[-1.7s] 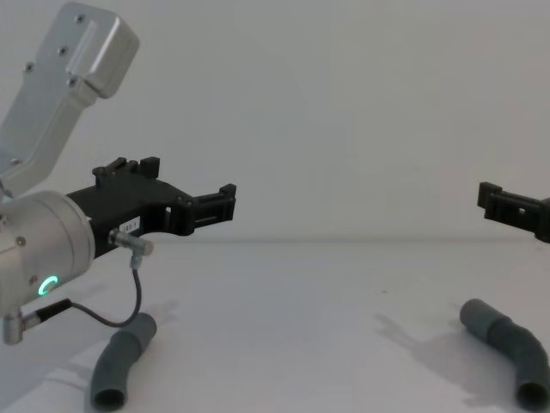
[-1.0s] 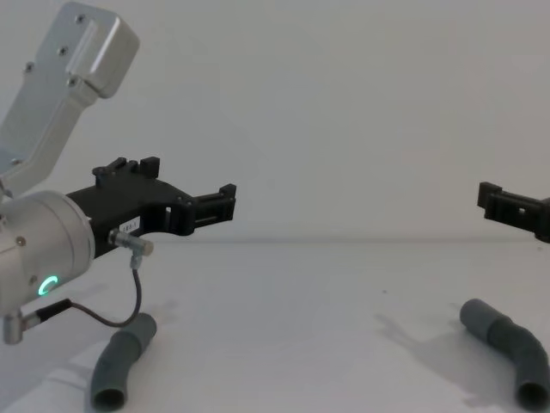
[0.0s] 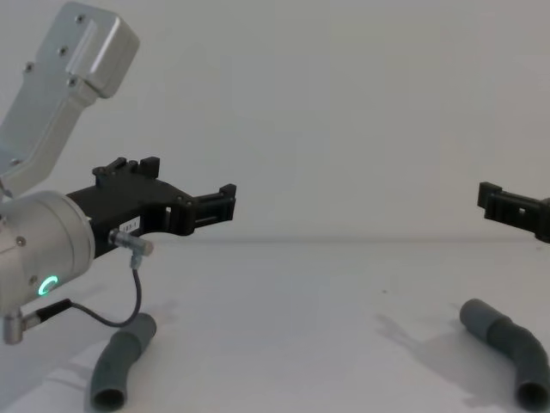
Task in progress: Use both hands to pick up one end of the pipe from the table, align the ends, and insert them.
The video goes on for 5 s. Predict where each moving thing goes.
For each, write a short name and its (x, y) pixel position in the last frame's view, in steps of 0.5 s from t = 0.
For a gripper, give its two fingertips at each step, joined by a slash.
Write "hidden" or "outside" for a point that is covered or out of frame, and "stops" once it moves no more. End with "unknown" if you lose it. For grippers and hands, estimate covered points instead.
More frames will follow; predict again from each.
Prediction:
left gripper: (152, 164)/(229, 192) (152, 164)/(229, 192) (152, 164)/(229, 192) (152, 164)/(229, 192) (148, 171)/(226, 198) (127, 204)/(210, 228) (106, 236)/(195, 259) (92, 265)/(181, 282) (81, 292)/(170, 300) (83, 307)/(170, 314) (91, 320)/(178, 327)

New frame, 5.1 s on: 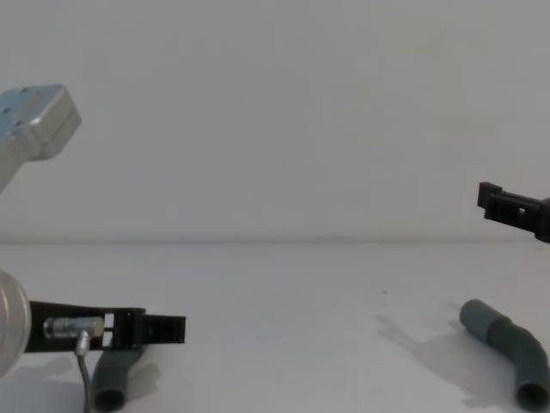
left gripper: (94, 322)/(180, 330) (95, 332)/(180, 340) (93, 330)/(178, 338) (93, 332)/(177, 339) (93, 334)/(177, 341) (98, 333)/(181, 340) (106, 330)/(187, 337) (107, 330)/(185, 337) (117, 330)/(175, 335) (131, 331)/(162, 335) (136, 331)/(158, 335)

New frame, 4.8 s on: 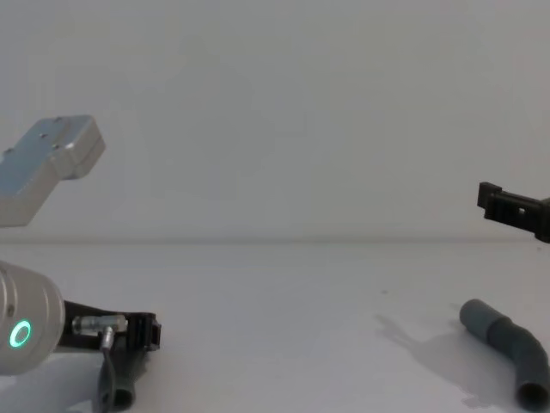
right gripper: (486, 193)/(548, 175) (488, 195)/(548, 178) (490, 198)/(548, 181) (497, 215)/(548, 201) (502, 233)/(548, 223) (505, 260)/(548, 251) (506, 293)/(548, 285) (493, 307)/(548, 299) (482, 324)/(548, 315) (473, 330)/(548, 321) (470, 340)/(548, 330)

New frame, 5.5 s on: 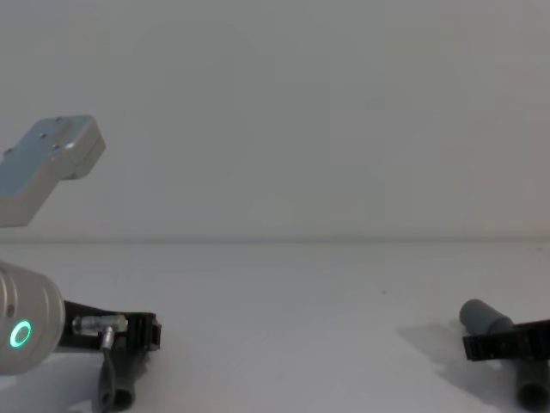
gray hose with white connector: (126, 358) (126, 358) (126, 358) (128, 355) (134, 341) (140, 327) (148, 305) (161, 257) (163, 238) (175, 234) (192, 240)
gray hose with socket end: (513, 348) (513, 349) (512, 350) (511, 349) (507, 337) (503, 325) (498, 309) (491, 287) (490, 306) (500, 322) (522, 325)
left gripper: (136, 331)/(158, 335) (136, 331)/(158, 335) (136, 331)/(158, 335) (137, 329)/(159, 332) (142, 315)/(165, 320) (148, 302)/(170, 308) (156, 281)/(178, 288) (169, 235)/(193, 243) (169, 214)/(196, 225) (185, 208)/(208, 223) (206, 214)/(226, 232)
right gripper: (469, 348)/(548, 338) (480, 348)/(540, 338) (490, 348)/(530, 339) (498, 345)/(521, 336) (495, 333)/(518, 324) (492, 320)/(514, 311) (487, 305)/(510, 295) (478, 283)/(501, 270) (480, 308)/(497, 290) (494, 328)/(506, 306) (518, 330)/(524, 306)

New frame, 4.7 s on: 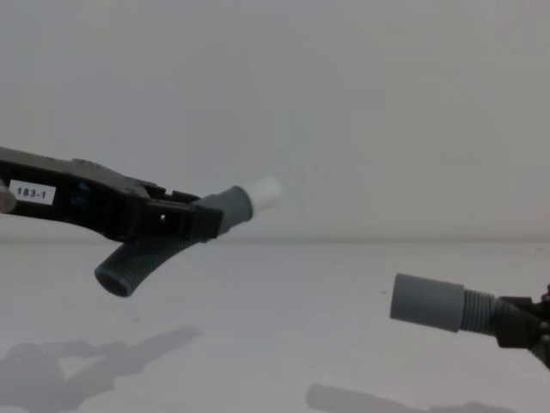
gray hose with white connector: (183, 233) (198, 244) (214, 262) (231, 271) (248, 281) (250, 276) (250, 272) (247, 269) (249, 272) (253, 280) (250, 287)
gray hose with socket end: (507, 327) (532, 324) (535, 319) (527, 307) (519, 295) (514, 289) (510, 284) (509, 281) (504, 277) (500, 273) (510, 279)
left gripper: (194, 207)/(216, 224) (214, 219)/(232, 238) (232, 232)/(245, 255) (250, 244)/(261, 267) (268, 256)/(278, 279) (270, 250)/(279, 273) (270, 246)/(279, 268) (268, 244)/(278, 266) (271, 246)/(281, 268) (274, 253)/(284, 274) (271, 259)/(280, 282)
right gripper: (502, 332)/(511, 309) (529, 329)/(533, 304) (535, 325)/(536, 299) (528, 313)/(530, 287) (522, 301)/(523, 274) (516, 295)/(518, 269) (512, 290)/(514, 264) (510, 286)/(511, 261) (506, 283)/(508, 257) (504, 278)/(505, 252) (516, 284)/(515, 256)

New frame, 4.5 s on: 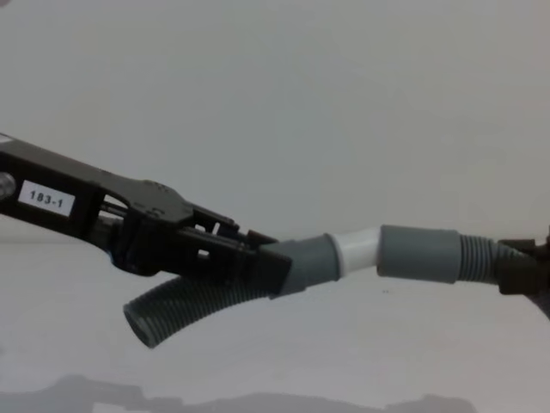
gray hose with white connector: (253, 280) (250, 287) (247, 294) (243, 302) (232, 311) (212, 317) (208, 318) (214, 320) (219, 321) (223, 320) (226, 320)
gray hose with socket end: (500, 273) (510, 279) (520, 285) (530, 290) (542, 291) (545, 296) (541, 301) (533, 298) (526, 293) (518, 289) (510, 284)
left gripper: (274, 253)/(284, 274) (271, 259)/(280, 282) (269, 265)/(275, 289) (265, 272)/(269, 297) (258, 279)/(259, 306) (241, 285)/(240, 313) (238, 287)/(237, 314) (241, 290)/(241, 316) (245, 291)/(245, 316) (248, 291)/(249, 316) (251, 291)/(252, 316)
right gripper: (504, 278)/(505, 252) (516, 284)/(515, 256) (528, 291)/(525, 261) (539, 296)/(535, 264) (548, 295)/(543, 265) (548, 300)/(543, 272) (544, 305)/(537, 277) (537, 301)/(531, 274) (529, 297)/(524, 270) (522, 293)/(517, 266) (514, 287)/(510, 261)

